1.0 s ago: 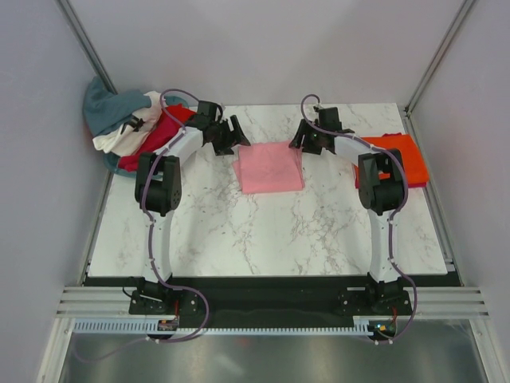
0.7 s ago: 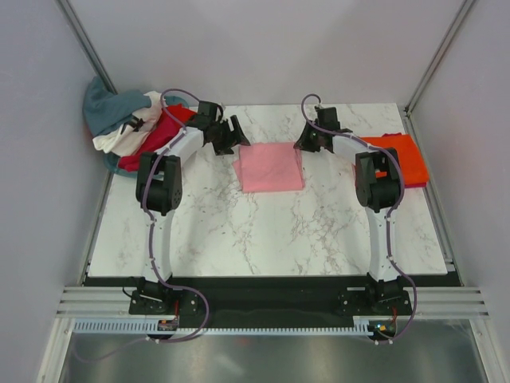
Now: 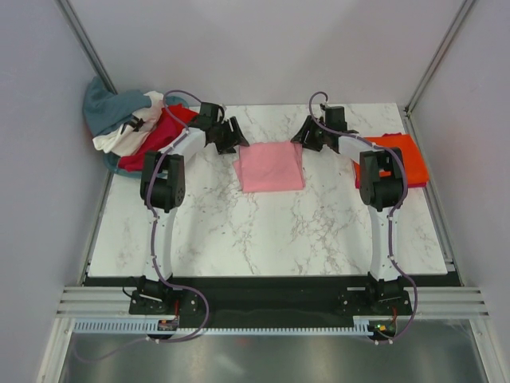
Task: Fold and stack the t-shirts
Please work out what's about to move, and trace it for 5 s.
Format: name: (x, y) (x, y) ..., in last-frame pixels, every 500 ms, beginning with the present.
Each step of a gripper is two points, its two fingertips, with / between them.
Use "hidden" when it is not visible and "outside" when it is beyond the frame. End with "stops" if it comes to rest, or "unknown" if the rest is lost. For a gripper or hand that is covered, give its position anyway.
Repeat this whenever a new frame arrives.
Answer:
folded pink t-shirt: (270, 168) (270, 168) (269, 168) (289, 157) (361, 150) (402, 156) (397, 161) (390, 160) stops
robot's left gripper: (237, 152)/(249, 146) (242, 152)/(250, 148) (247, 152)/(247, 152) (267, 138)/(267, 138) (335, 132)/(335, 132) (372, 147)/(372, 147) (380, 143)/(380, 143) (360, 136)/(368, 131) (321, 138)/(337, 129) (263, 126)/(282, 118) (222, 185)/(242, 180)
robot's right gripper: (292, 142)/(302, 146) (290, 145)/(297, 148) (294, 150)/(294, 150) (320, 135)/(320, 135) (404, 117)/(404, 117) (446, 130)/(446, 130) (440, 143)/(440, 143) (425, 127)/(431, 135) (406, 116)/(420, 128) (342, 122)/(359, 127) (312, 162)/(333, 161)

